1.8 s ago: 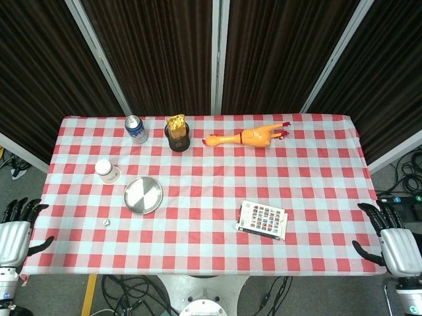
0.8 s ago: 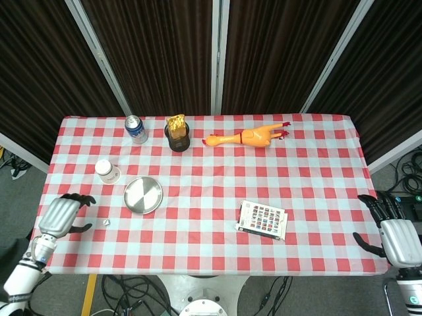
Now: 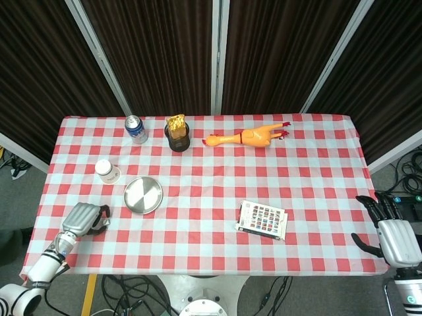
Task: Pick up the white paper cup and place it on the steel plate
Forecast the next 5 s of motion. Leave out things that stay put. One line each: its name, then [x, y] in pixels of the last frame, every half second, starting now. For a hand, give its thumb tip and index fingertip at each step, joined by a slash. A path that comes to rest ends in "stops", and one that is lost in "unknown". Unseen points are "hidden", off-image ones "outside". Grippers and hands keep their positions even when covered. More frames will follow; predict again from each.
white paper cup: [107, 172] [107, 172] [107, 172] [107, 172] [107, 172] [107, 172] [107, 172] [108, 173] [111, 172] [131, 186] [140, 194]
small white die: [107, 223] [108, 221] [116, 211] [131, 202] [140, 200] [141, 199] [141, 199] [141, 199] [141, 199] hidden hidden
left robot hand: [105, 227]/[108, 217] [108, 225]/[111, 216] [116, 215]/[118, 207] [131, 205]/[133, 198] [123, 202]/[126, 184] [90, 194]/[86, 173] [109, 180]/[104, 159] [111, 178]/[106, 161] [113, 176]/[108, 160] [132, 191]/[131, 175] [141, 200]/[141, 182]
right robot hand: [351, 234]/[356, 197] [353, 235]/[358, 198] [354, 235]/[359, 198] [357, 237]/[362, 200] [359, 237]/[364, 200] [355, 238]/[359, 201] stops

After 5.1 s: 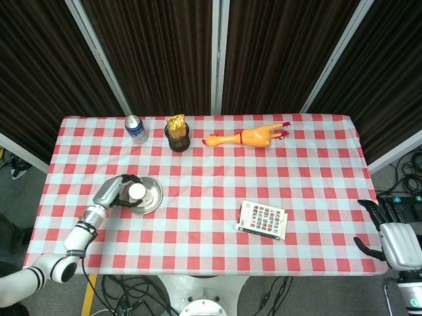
white paper cup: [140, 195] [136, 189] [132, 186] [132, 186] [140, 194] [135, 190] [131, 187] [127, 186] [127, 186] [133, 192] [135, 194]
round steel plate: [143, 195] [141, 194] [139, 193] [138, 192] [144, 199] [136, 192] [134, 192] [134, 193] stops
left robot hand: [142, 201]/[142, 183] [138, 195]/[137, 177] [134, 190]/[131, 173] [134, 191]/[132, 174] [142, 200]/[141, 182] [140, 199]/[138, 181] [133, 192]/[130, 174] [130, 190]/[127, 173] [129, 191]/[126, 174] [136, 198]/[134, 181] [140, 203]/[139, 185]

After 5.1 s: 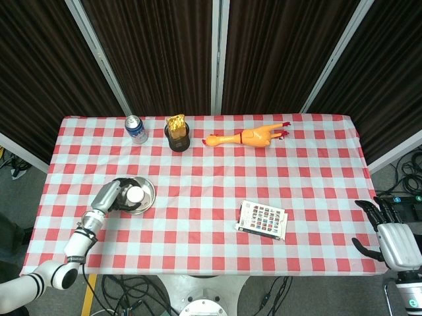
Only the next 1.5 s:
white paper cup: [135, 194] [125, 181] [108, 172] [107, 172]
left robot hand: [140, 203]/[140, 186] [126, 186]/[123, 169] [111, 178]/[107, 159] [82, 180]/[70, 149]
right robot hand: [353, 238]/[355, 201] [353, 238]/[356, 201] [355, 239]/[357, 201] [361, 238]/[365, 201]

